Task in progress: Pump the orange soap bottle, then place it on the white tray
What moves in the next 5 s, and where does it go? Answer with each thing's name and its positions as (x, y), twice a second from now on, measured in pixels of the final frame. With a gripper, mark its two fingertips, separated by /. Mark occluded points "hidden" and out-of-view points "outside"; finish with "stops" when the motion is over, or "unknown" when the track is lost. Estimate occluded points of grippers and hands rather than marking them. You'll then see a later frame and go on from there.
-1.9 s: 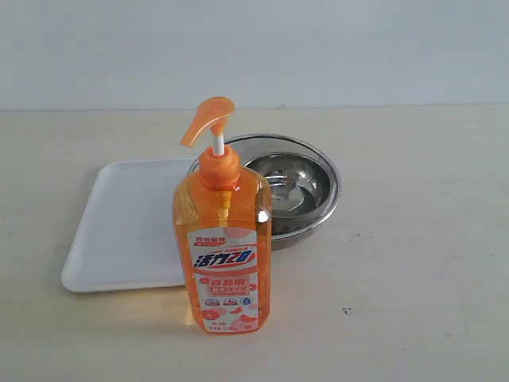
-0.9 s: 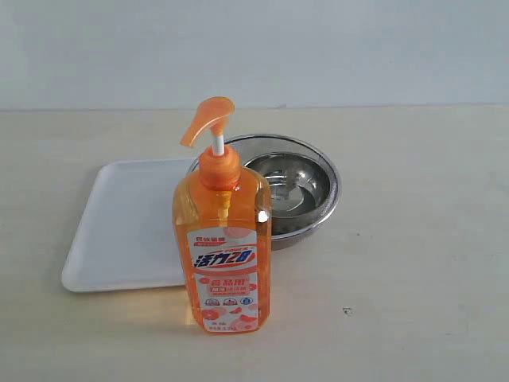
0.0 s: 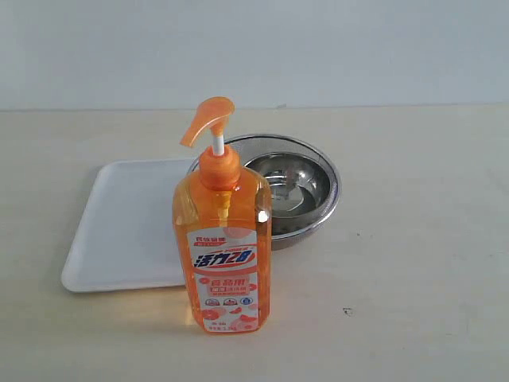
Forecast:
robot's right gripper: outside outside outside outside outside outside outside outside outside (428, 189)/(428, 189) (377, 201)/(377, 201)

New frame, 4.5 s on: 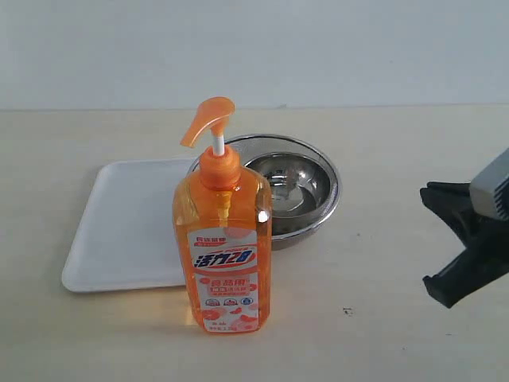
robot's right gripper: (428, 189)/(428, 189) (377, 201)/(377, 201) (332, 239)/(332, 239) (301, 300)/(301, 300) (304, 287)/(304, 287) (310, 278)/(310, 278) (296, 286)/(323, 235) (294, 273)/(341, 216) (285, 277)/(323, 206) (265, 291)/(281, 211) (254, 276)/(265, 214)

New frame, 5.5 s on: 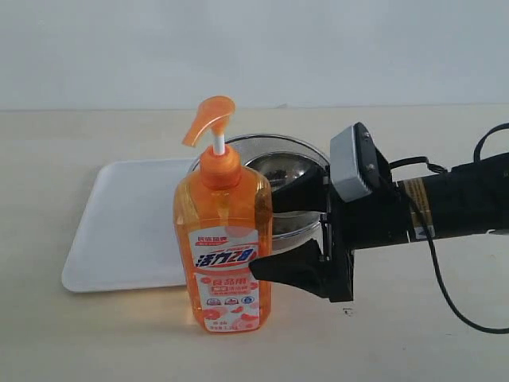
orange soap pump bottle: (224, 233) (214, 242) (213, 243) (213, 243) (213, 243) (213, 243) (214, 243) (218, 244) (231, 255) (244, 270) (244, 269)
robot's left gripper: outside outside outside outside outside (84, 181)/(87, 184) (150, 222)/(152, 225) (163, 239)/(165, 242) (172, 235)/(173, 239) (186, 237)/(187, 240) (186, 235)/(188, 238)
robot's right gripper: (250, 264)/(261, 204) (250, 285)/(251, 218) (250, 287)/(251, 219) (250, 287)/(251, 219) (250, 287)/(251, 219) (250, 287)/(251, 219) (250, 287)/(251, 219) (250, 285)/(251, 217) (241, 291)/(242, 220) (231, 316)/(229, 240) (231, 316)/(230, 241)

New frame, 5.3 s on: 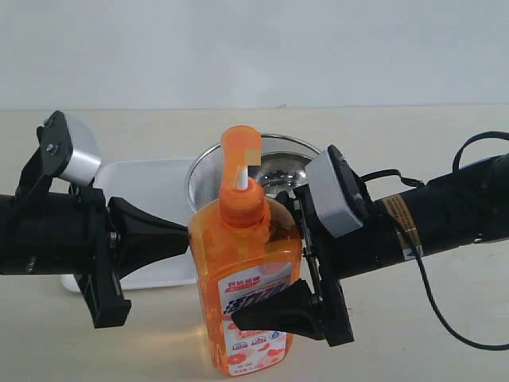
orange soap pump bottle: (244, 269) (243, 270) (241, 266) (240, 264) (240, 264) (239, 263) (239, 261) (244, 255) (244, 236) (244, 217) (249, 187)
robot's left gripper: (186, 234)/(188, 237) (185, 233)/(187, 236) (187, 233)/(188, 236) (105, 138)/(108, 141) outside outside outside outside outside stops
robot's right gripper: (231, 316)/(230, 241) (230, 305)/(230, 242) (228, 298)/(232, 243) (228, 297)/(231, 243) (229, 300)/(232, 245) (229, 298)/(234, 244) (230, 297)/(234, 244) (234, 288)/(239, 234) (233, 286)/(236, 227) (231, 267)/(234, 201) (230, 237)/(236, 166)

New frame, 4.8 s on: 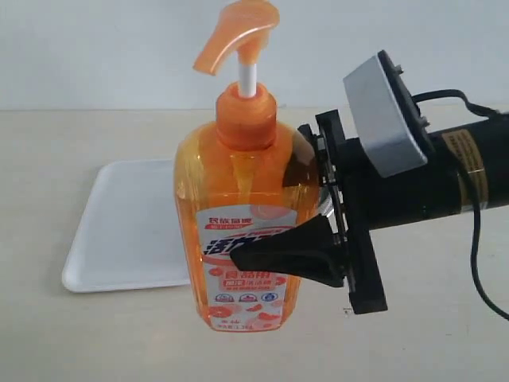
orange soap pump bottle: (246, 197) (254, 170) (259, 145) (295, 116) (336, 98) (376, 85) (392, 76) (408, 68) (389, 33) (374, 56) (374, 77)
robot's right gripper: (230, 251)/(233, 179) (240, 213)/(254, 153) (241, 181)/(263, 129) (272, 136)/(305, 93) (310, 114)/(352, 84) (345, 92)/(395, 75) (371, 71)/(425, 57) (371, 71)/(426, 56) (364, 28)/(419, 16) (341, 54)/(389, 37) (356, 84)/(404, 68)

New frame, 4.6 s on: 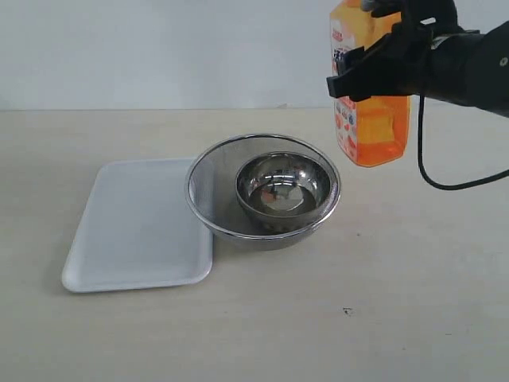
orange soap pump bottle: (371, 63) (375, 80) (378, 98) (372, 114) (359, 130) stops
robot's right gripper: (339, 63)/(387, 46) (362, 92)/(411, 76) (359, 97)/(405, 74) (345, 122)/(383, 90) (335, 140)/(369, 108) (328, 142)/(362, 109) stops

